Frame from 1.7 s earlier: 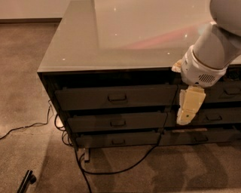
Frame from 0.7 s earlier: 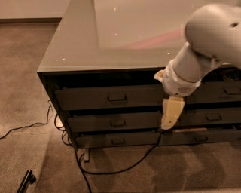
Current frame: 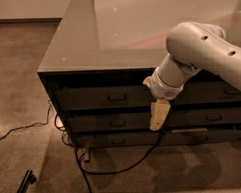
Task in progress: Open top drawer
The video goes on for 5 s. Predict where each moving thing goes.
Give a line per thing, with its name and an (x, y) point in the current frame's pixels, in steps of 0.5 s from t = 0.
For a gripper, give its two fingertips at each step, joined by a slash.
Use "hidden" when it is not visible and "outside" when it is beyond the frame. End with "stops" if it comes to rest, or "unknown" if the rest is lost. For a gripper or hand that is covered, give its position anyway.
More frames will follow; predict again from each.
robot gripper: (154, 129)/(145, 82) (144, 124)/(131, 76) (135, 120)/(124, 73) (127, 116)/(119, 71) (125, 115)/(119, 71) (126, 114)/(120, 72) (127, 114)/(122, 73) (130, 118)/(125, 78) (130, 119)/(126, 80) stops

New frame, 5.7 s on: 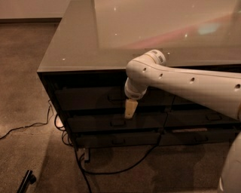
dark gray drawer: (116, 94) (116, 94) (116, 94) (116, 94) (116, 95) (116, 96) (116, 97) (117, 99) (117, 102) (117, 103) (117, 107)
green chip bag: hidden hidden hidden hidden hidden hidden hidden hidden (116, 78) (116, 80) (117, 84)
robot gripper: (128, 118)/(128, 80) (128, 119)/(127, 83) (128, 119)/(127, 84) (129, 118)/(128, 85) (129, 113)/(129, 88) (130, 108)/(130, 92) (130, 104)/(131, 95) (131, 105)/(132, 97) (133, 106)/(133, 99) (133, 111)/(133, 97) (135, 119)/(135, 93)

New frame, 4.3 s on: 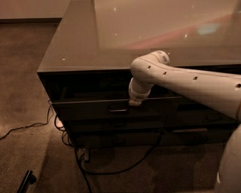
dark gray drawer: (117, 102) (117, 106) (117, 109) (117, 110) (117, 110) (117, 111) (118, 117) (118, 121) (118, 121) (118, 118) (118, 116)
green chip bag: (116, 78) (117, 83) (117, 87) (117, 88) (117, 88) (117, 89) (118, 96) (118, 101) (118, 100) (118, 98) (117, 95)
robot gripper: (133, 108)/(133, 98) (134, 116)/(134, 94) (136, 125)/(136, 90) (139, 131)/(138, 91) (143, 141)/(142, 100) (145, 143)/(145, 115) (147, 144)/(147, 126) (149, 144)/(148, 132) (148, 143)/(148, 132) (148, 148)/(147, 126) (148, 153)/(146, 121)

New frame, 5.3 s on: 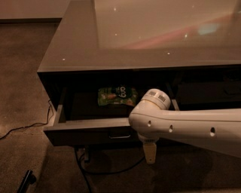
robot gripper: (151, 163)/(148, 117) (151, 164)/(148, 116) (151, 163)/(148, 115) (153, 155)/(152, 106) (156, 146)/(155, 98) (157, 141)/(160, 93) (156, 140)/(160, 91) (155, 137)/(158, 96) (154, 134)/(156, 100) (151, 127)/(151, 105) (148, 120)/(147, 110)

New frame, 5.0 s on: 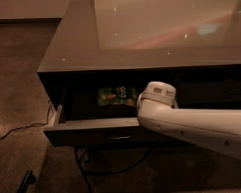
dark gray drawer: (118, 116) (118, 116) (118, 116) (118, 116) (118, 116) (118, 116) (118, 116) (118, 116) (118, 117) (118, 119) (118, 123)
green chip bag: (117, 95) (117, 95) (117, 95) (117, 95) (117, 95) (117, 95) (117, 95) (117, 95) (117, 96) (118, 99) (118, 103)
robot gripper: (148, 120)/(147, 110) (144, 117)/(143, 110) (140, 114)/(140, 110) (136, 111)/(136, 107) (135, 110)/(134, 107) (134, 112)/(133, 108) (133, 113)/(132, 109) (131, 114)/(131, 111) (132, 118)/(131, 114) (134, 123)/(133, 120) (137, 130)/(136, 127)

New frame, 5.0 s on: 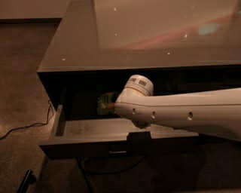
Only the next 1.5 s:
robot gripper: (137, 130)/(136, 127) (140, 135)/(139, 131) stops

